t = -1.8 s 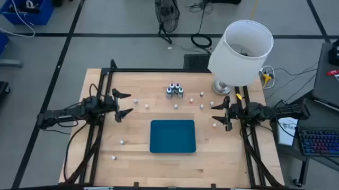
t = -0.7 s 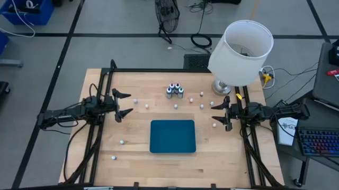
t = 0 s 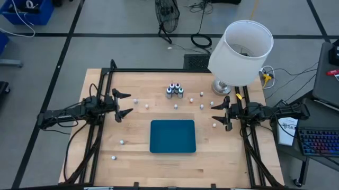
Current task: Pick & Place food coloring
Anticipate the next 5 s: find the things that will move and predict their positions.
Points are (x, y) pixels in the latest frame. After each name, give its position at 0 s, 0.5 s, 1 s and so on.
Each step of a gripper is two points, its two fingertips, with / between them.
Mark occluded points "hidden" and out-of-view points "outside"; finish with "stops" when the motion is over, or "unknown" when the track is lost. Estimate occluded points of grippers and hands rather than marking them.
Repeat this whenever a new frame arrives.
robot's right gripper: (211, 116)/(211, 108) (211, 116)/(211, 108) (211, 116)/(211, 108) (211, 116)/(211, 108) (211, 116)/(211, 108) (211, 113)/(211, 107) (213, 113)/(213, 108) (218, 124)/(221, 119) (215, 124)/(218, 119) (213, 125)/(217, 120) (214, 125)/(216, 121)

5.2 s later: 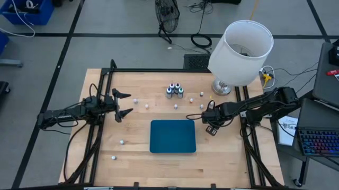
robot's right gripper: (214, 124)/(215, 122) (205, 130)/(205, 129) (187, 126)/(187, 125) (186, 136)/(186, 134) (189, 137)/(188, 135) (187, 138)/(188, 131) (205, 107)/(208, 101) (212, 103)/(216, 98) (211, 106)/(214, 102) (210, 105)/(213, 101) (210, 103)/(211, 102)

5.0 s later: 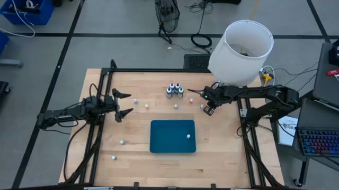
robot's right gripper: (210, 103)/(211, 102) (208, 108)/(209, 107) (195, 125)/(195, 124) (178, 142)/(178, 141) (180, 148)/(180, 147) (181, 150)/(181, 146) (183, 146)/(182, 140) (197, 112)/(198, 107) (201, 106)/(203, 102) (200, 108)/(202, 103) (199, 110)/(201, 104)

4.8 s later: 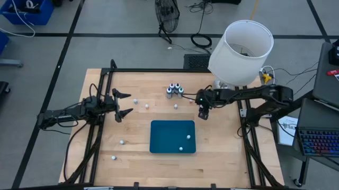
robot's right gripper: (199, 109)/(201, 104) (200, 109)/(202, 103) (200, 108)/(202, 104) (200, 107)/(201, 105) (196, 114)/(197, 112) (183, 133)/(183, 131) (187, 147)/(187, 145) (185, 145)/(184, 143) (185, 144)/(185, 142) (185, 148)/(185, 142) (185, 139)/(185, 133)

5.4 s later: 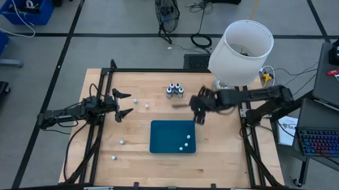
robot's right gripper: (195, 108)/(197, 101) (197, 99)/(201, 94) (199, 97)/(203, 93) (201, 93)/(205, 89) (199, 93)/(203, 89) (200, 92)/(202, 90) (199, 94)/(199, 93) (193, 106)/(193, 104) (189, 121)/(189, 120) (183, 133)/(183, 132) (179, 134)/(180, 133)

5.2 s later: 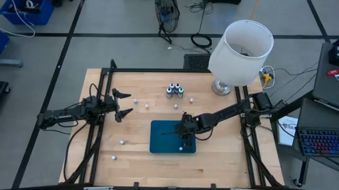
robot's right gripper: (179, 134)/(180, 132) (181, 132)/(181, 128) (190, 110)/(191, 103) (192, 102)/(193, 95) (190, 103)/(192, 97) (190, 101)/(191, 96) (191, 99)/(191, 98) (190, 105)/(190, 103) (191, 121)/(191, 119) (188, 129)/(188, 127) (187, 130)/(187, 129)

